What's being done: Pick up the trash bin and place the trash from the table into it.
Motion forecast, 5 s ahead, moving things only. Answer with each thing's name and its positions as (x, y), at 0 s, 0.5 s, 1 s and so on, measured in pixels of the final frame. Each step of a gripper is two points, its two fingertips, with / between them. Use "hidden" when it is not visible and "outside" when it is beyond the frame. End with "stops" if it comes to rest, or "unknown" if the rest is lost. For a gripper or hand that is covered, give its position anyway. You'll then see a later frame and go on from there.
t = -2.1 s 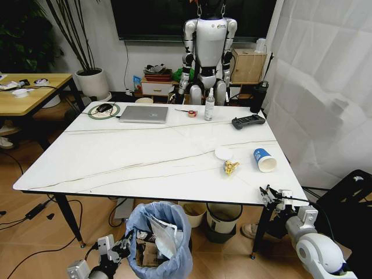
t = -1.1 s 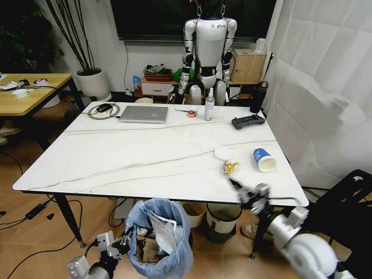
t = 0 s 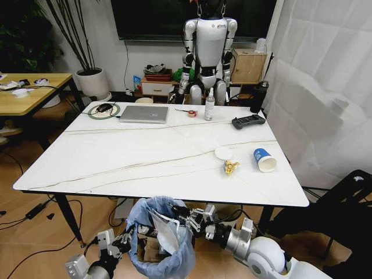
blue and white paper cup: (265, 160) (265, 160) (265, 160) (265, 160) (265, 160) (264, 160) (229, 148) (158, 181) (154, 198) (149, 216) (149, 219)
robot's left gripper: (133, 226)/(133, 225) (132, 225)/(132, 225) (131, 225)/(131, 225) (128, 225)/(129, 225) (128, 224)/(128, 224) (129, 224)/(129, 224) (130, 224)/(130, 224) (126, 222)/(126, 222) stops
robot's right gripper: (176, 209)/(175, 210) (204, 163)/(193, 169) (254, 164)/(235, 163) (264, 164)/(247, 162) (262, 162)/(254, 161) (257, 163)/(257, 163) (227, 150)/(227, 150) (155, 193)/(155, 194) (141, 217)/(141, 217) (147, 228)/(147, 228) (150, 224)/(147, 227)

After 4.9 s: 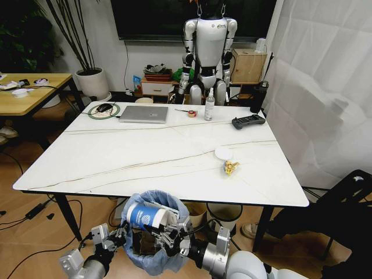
blue and white paper cup: (149, 217) (146, 227) (145, 233) (146, 236) (146, 237) (146, 236) (146, 235) (146, 235) (144, 234) (142, 237) (142, 238)
crumpled yellow wrapper: (231, 167) (231, 167) (231, 167) (231, 167) (231, 167) (231, 166) (229, 163) (212, 153) (156, 187) (142, 201) (143, 208)
robot's right gripper: (149, 226)/(148, 227) (155, 219)/(145, 230) (169, 196)/(152, 213) (214, 160)/(196, 163) (236, 167)/(218, 168) (237, 168)/(225, 168) (233, 168)/(230, 168) (219, 157)/(219, 157) (161, 190)/(161, 190) (152, 207)/(152, 207) (144, 212)/(144, 212)

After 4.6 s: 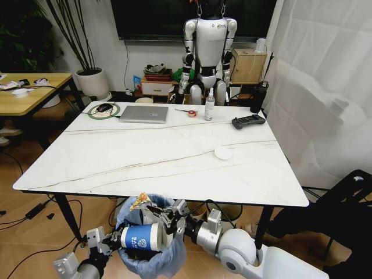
crumpled yellow wrapper: (141, 202) (143, 209) (145, 217) (146, 223) (146, 222) (145, 222) (145, 221) (145, 221) (145, 222) hidden hidden
white plastic cup lid: (224, 153) (224, 153) (224, 153) (224, 153) (224, 153) (223, 153) (221, 152) (222, 151) (197, 148) (171, 176) (145, 205)
robot's right gripper: (153, 207)/(153, 207) (144, 211)/(143, 213) (154, 203)/(143, 215) (209, 146)/(190, 152) (225, 141)/(208, 147) (221, 151)/(207, 157) (220, 153)/(213, 156) (218, 155)/(218, 155) (188, 149)/(188, 149) (130, 190)/(130, 190) (127, 213)/(125, 215)

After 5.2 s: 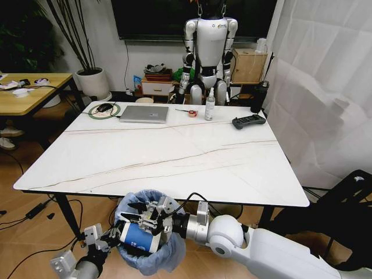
trash bin with blue liner: (151, 232) (151, 237) (152, 242) (151, 244) (149, 244) (148, 243) (147, 245) (146, 246) (144, 246) (142, 242) (141, 239)
blue and white paper cup: (140, 237) (141, 243) (142, 249) (142, 251) (140, 250) (139, 249) (138, 252) (138, 253) (136, 253) (135, 249) (133, 244)
crumpled yellow wrapper: hidden hidden (147, 234) (146, 233) (145, 233) (144, 232) (143, 235) (142, 236) (140, 236) (138, 232) (137, 228)
white plastic cup lid: (134, 217) (135, 222) (135, 228) (135, 230) (134, 230) (132, 229) (132, 232) (131, 233) (129, 233) (128, 230) (126, 226)
robot's left gripper: (121, 220)/(121, 220) (124, 225)/(124, 225) (124, 231)/(124, 231) (123, 228)/(124, 228) (118, 227)/(118, 227) (120, 226)/(121, 226) (122, 231)/(122, 231) (121, 235)/(121, 235) (119, 233)/(119, 233) (116, 230)/(116, 230) (116, 226)/(116, 226)
robot's right gripper: (130, 208)/(126, 215) (181, 163)/(167, 174) (266, 171)/(248, 177) (273, 175)/(254, 181) (272, 175)/(253, 180) (272, 175)/(253, 180) (272, 175)/(253, 180) (272, 175)/(253, 180) (272, 175)/(253, 180) (291, 172)/(270, 175) (364, 200)/(334, 192)

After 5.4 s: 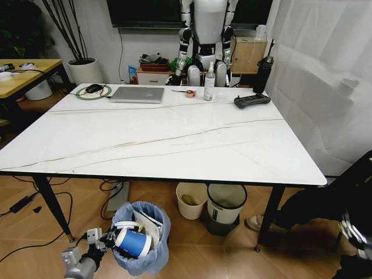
trash bin with blue liner: (141, 238) (141, 238) (142, 238) (144, 238) (145, 238) (146, 239) (144, 241) (144, 242) (142, 244) (137, 245) (135, 245)
blue and white paper cup: (134, 244) (133, 244) (134, 244) (135, 244) (137, 244) (138, 244) (136, 246) (137, 246) (135, 248) (130, 249) (129, 250)
crumpled yellow wrapper: (137, 227) (137, 227) (137, 227) (139, 227) (140, 227) (141, 228) (139, 230) (140, 231) (138, 233) (133, 235) (132, 236)
white plastic cup lid: (127, 225) (126, 226) (126, 226) (128, 225) (130, 225) (131, 226) (129, 229) (130, 230) (127, 232) (123, 234) (122, 235)
robot's left gripper: (116, 225)/(117, 225) (116, 225)/(116, 224) (117, 225)/(117, 225) (118, 225)/(118, 225) (121, 224)/(121, 224) (121, 225)/(121, 225) (119, 228)/(120, 228) (120, 230)/(120, 230) (118, 231)/(119, 231) (113, 234)/(113, 234) (111, 237)/(111, 237)
robot's right gripper: outside/(351, 219) outside/(355, 227) stops

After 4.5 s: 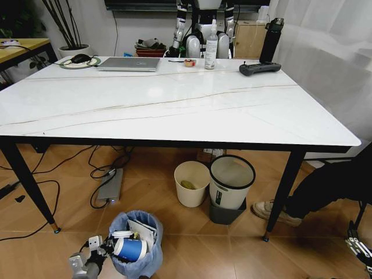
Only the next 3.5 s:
robot's left gripper: (113, 234)/(113, 234) (111, 237)/(111, 237) (110, 238)/(110, 238) (104, 240)/(113, 237) (95, 243)/(114, 237) (92, 209)/(114, 207) (100, 207)/(124, 207) (105, 218)/(128, 220)

